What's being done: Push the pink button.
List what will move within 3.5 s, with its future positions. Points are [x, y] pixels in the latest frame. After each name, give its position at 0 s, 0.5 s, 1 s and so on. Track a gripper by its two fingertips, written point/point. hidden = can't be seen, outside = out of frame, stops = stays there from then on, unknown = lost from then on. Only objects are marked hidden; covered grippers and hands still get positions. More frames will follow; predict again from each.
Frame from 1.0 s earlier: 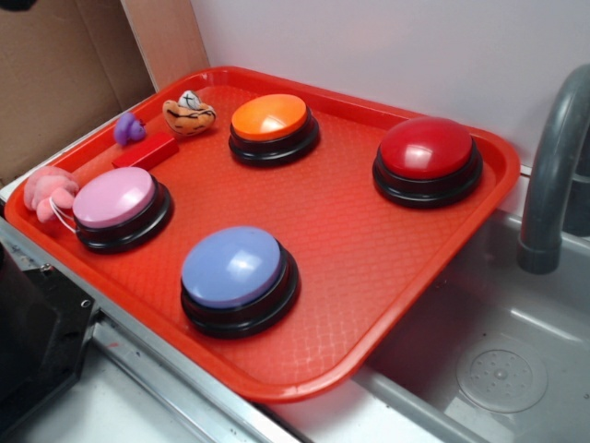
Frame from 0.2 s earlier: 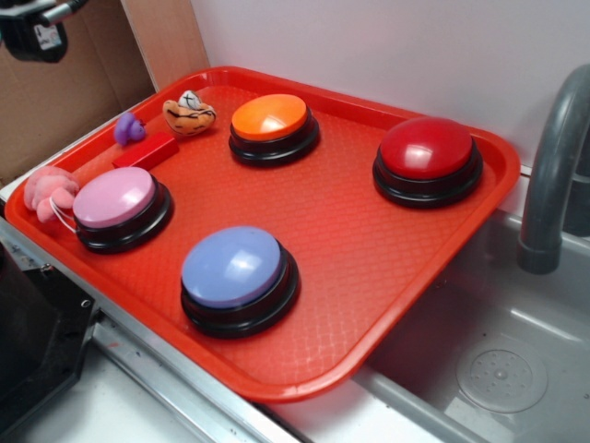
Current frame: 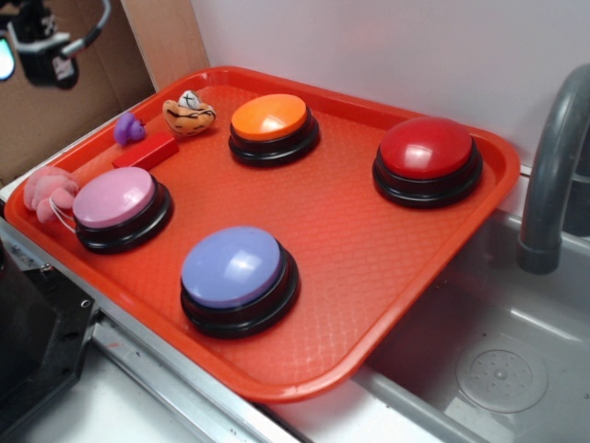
robot's right gripper: [9, 81]/[62, 88] [74, 146]/[115, 165] [99, 170]/[138, 195] [114, 173]/[151, 198] [97, 169]/[136, 195] [69, 137]/[112, 161] [55, 119]/[99, 141] [42, 104]/[87, 125]

